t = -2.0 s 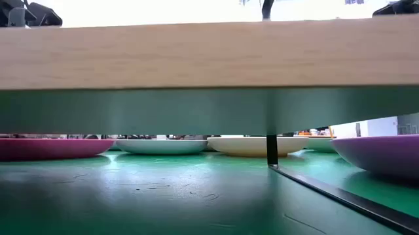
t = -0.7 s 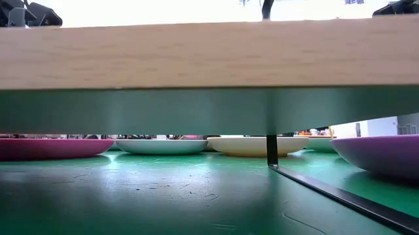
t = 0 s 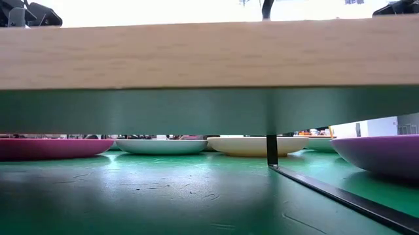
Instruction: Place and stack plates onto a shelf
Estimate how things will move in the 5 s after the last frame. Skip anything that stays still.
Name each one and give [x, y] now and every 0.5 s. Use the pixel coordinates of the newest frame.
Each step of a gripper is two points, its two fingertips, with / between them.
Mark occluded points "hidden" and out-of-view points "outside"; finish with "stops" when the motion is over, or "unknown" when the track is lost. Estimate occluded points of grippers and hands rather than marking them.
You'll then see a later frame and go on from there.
left gripper: [39, 49]/[56, 49] [39, 49]/[56, 49] [39, 49]/[56, 49] [39, 49]/[56, 49] [39, 49]/[56, 49] [39, 49]/[56, 49] [41, 44]/[57, 44] [63, 32]/[76, 32] [84, 18]/[93, 18] [103, 7]/[110, 7] [113, 20]/[132, 17]
right gripper: [376, 46]/[393, 46] [376, 46]/[393, 46] [378, 43]/[394, 43] [372, 27]/[388, 27] [336, 12]/[343, 9] outside outside [282, 42]/[295, 36] [286, 69]/[290, 55] [291, 109]/[284, 87] [290, 132]/[280, 113]

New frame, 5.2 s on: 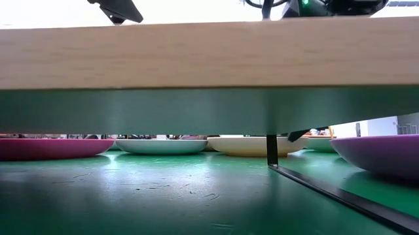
cream plate: [258, 146] [258, 146] [263, 146] [232, 112] [202, 78] [183, 58] [183, 60] hidden hidden hidden [143, 54]
left gripper: [117, 25]/[141, 22] [117, 24]/[142, 21] [115, 24]/[141, 20] outside outside [149, 5]/[164, 4] [140, 24]/[162, 23] [138, 48]/[156, 46] [134, 55]/[145, 52] [124, 53]/[131, 51] [118, 52]/[123, 51]
right gripper: [289, 141]/[278, 124] [285, 146]/[278, 134] [289, 146]/[285, 138] [263, 113]/[262, 106] [238, 81]/[238, 74] [223, 63]/[224, 56] [223, 64]/[225, 58] [224, 65]/[225, 59] [228, 51]/[233, 45] [235, 26]/[245, 22] [239, 12]/[252, 8]

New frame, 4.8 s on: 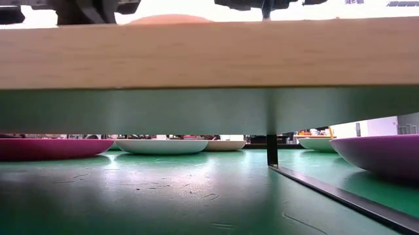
cream plate: [172, 60] [99, 45] [36, 33] [6, 29] [3, 33] [0, 40] [0, 46] hidden hidden hidden hidden
wooden shelf with black frame: [209, 82] [209, 82] [204, 78] [195, 72] stops
left gripper: [118, 52]/[123, 51] outside outside outside outside outside [86, 10]/[96, 9] [86, 43]/[121, 39] [72, 44]/[105, 39] [59, 46]/[88, 39] [59, 46]/[91, 39]

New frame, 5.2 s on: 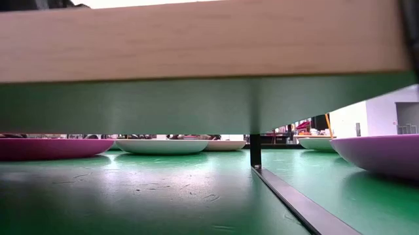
light green plate: [329, 144] [329, 144] [329, 144] [329, 144] [329, 144] [331, 143] [334, 142] hidden hidden [128, 5] [134, 5]
left gripper: [59, 46]/[92, 39] [53, 33]/[81, 26] [82, 14]/[96, 11] [98, 7]/[104, 5] [97, 7]/[103, 5] [97, 7]/[103, 5] [101, 7]/[106, 5] [107, 7]/[112, 5] outside outside outside

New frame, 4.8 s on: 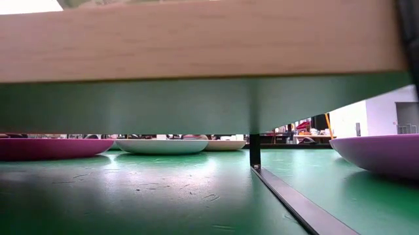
light green plate: [134, 3] [134, 7] [131, 10] [118, 13] stops
left gripper: outside outside outside outside outside outside outside outside outside [100, 140]/[77, 129] [100, 148]/[86, 138]

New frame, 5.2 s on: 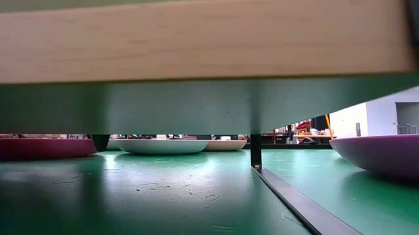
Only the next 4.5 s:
red plate: [39, 149] [62, 146] hidden hidden hidden hidden hidden hidden hidden hidden
pale blue plate: [162, 146] [174, 147] [183, 147] stops

